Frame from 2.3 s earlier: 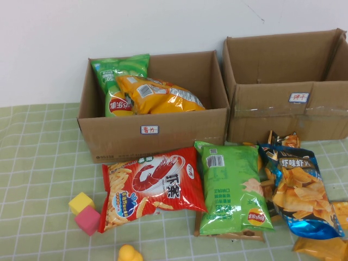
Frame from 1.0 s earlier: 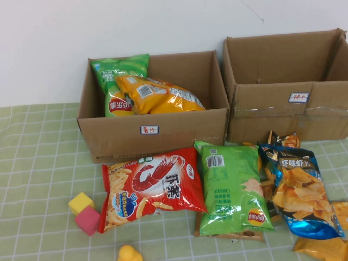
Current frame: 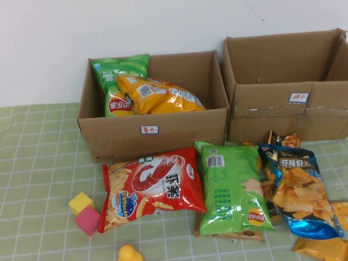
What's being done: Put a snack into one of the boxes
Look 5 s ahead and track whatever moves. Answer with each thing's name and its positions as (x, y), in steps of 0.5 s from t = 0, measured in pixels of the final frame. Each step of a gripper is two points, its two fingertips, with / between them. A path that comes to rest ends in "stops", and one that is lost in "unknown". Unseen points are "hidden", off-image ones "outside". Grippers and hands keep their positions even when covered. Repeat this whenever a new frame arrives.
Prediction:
blue shrimp chips bag: (301, 190) (301, 190) (301, 190) (303, 189) (308, 188) (313, 187) (311, 183) (311, 183) (313, 180) (312, 176) (311, 176)
robot's right gripper: outside outside (272, 215)/(288, 190) (281, 223)/(297, 199) (321, 170)/outside outside/(343, 241) (303, 260)/(321, 237) (303, 257)/(323, 236) (311, 247)/(335, 231) (301, 257)/(322, 241) outside/(313, 244)

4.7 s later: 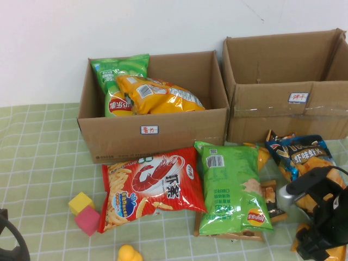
blue shrimp chips bag: (310, 175) (312, 176) (313, 177) (314, 179) (315, 180) (315, 182) stops
robot's left gripper: outside outside outside outside (0, 214)/(0, 214) (0, 214)/(0, 214) (1, 219)/(1, 219) (3, 217)/(3, 217) (3, 217)/(3, 217) (3, 218)/(3, 218) (42, 217)/(42, 217)
robot's right gripper: (301, 258)/(323, 242) (287, 256)/(305, 238) outside/(319, 244) outside/(318, 252) (283, 167)/(296, 155) (247, 57)/(263, 49) (257, 70)/(282, 59) (330, 55)/outside (319, 183)/(347, 173) (303, 198)/(327, 186) (308, 181)/(334, 169)

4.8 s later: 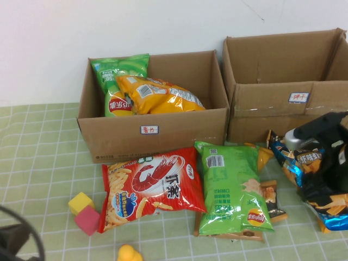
red shrimp snack bag: (151, 187) (151, 187) (151, 187) (153, 185) (155, 176) (157, 158) (164, 84) (170, 45) (172, 56) (174, 66) (175, 68)
robot's left gripper: (24, 230)/(24, 230) (101, 192)/(101, 192) (144, 196)/(152, 204) (143, 190)/(162, 218) (154, 193)/(157, 198) (148, 185)/(149, 186) (154, 91)/(155, 92) (158, 48)/(158, 49) (126, 34)/(143, 50) outside (85, 98)/(85, 98)
robot's right gripper: (308, 196)/(332, 184) (325, 185)/outside outside outside outside outside outside outside outside outside outside

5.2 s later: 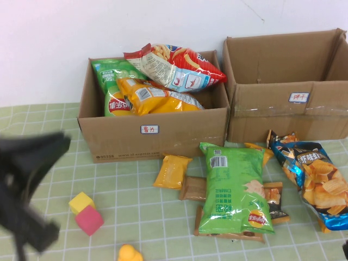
robot's left gripper: (66, 146)/(66, 146) (72, 217)/(72, 217) (36, 230)/(36, 230) outside outside outside outside stops
robot's right gripper: outside (346, 258)/(346, 258) (345, 259)/(345, 259) (345, 259)/(345, 259) (345, 259)/(345, 259) (345, 259)/(345, 259) (345, 259)/(345, 259) (344, 259)/(344, 259) outside outside outside

